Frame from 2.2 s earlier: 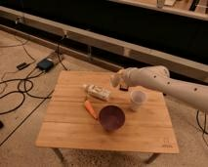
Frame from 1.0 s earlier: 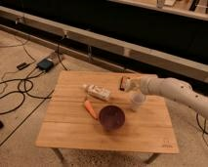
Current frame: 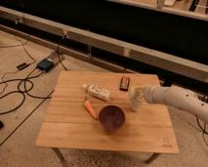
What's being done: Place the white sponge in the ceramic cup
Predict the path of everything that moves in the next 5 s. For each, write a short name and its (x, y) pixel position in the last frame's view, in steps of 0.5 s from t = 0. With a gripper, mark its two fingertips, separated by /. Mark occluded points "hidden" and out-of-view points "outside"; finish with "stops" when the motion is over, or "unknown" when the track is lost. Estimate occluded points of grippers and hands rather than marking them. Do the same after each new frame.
white sponge: (133, 94) (129, 95) (128, 95) (128, 95) (128, 95) (128, 95) (128, 95) (128, 95) (132, 94) (138, 93) (139, 92)
robot's right gripper: (135, 94)/(135, 96) (132, 95)/(132, 96) (132, 95)/(132, 96) (132, 95)/(132, 96) (132, 95)/(132, 96) (132, 95)/(132, 96) (132, 95)/(132, 96) (132, 95)/(132, 96) (132, 95)/(132, 96) (146, 91)/(146, 93) (143, 90)/(143, 91)

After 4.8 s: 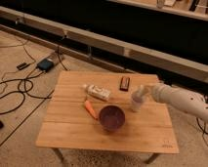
white sponge: (140, 92) (137, 92) (134, 95) (135, 96) (135, 97) (134, 97) (134, 97) (134, 97) (134, 100) (134, 101) (135, 99)
robot's right gripper: (145, 90)/(145, 92) (142, 91)/(142, 92) (138, 94)/(138, 95) (138, 96)/(138, 97) (138, 96)/(138, 98) (136, 96)/(136, 99) (136, 89)/(136, 105) (138, 87)/(137, 109) (138, 87)/(137, 108) (139, 86)/(137, 108) (138, 81)/(136, 103)

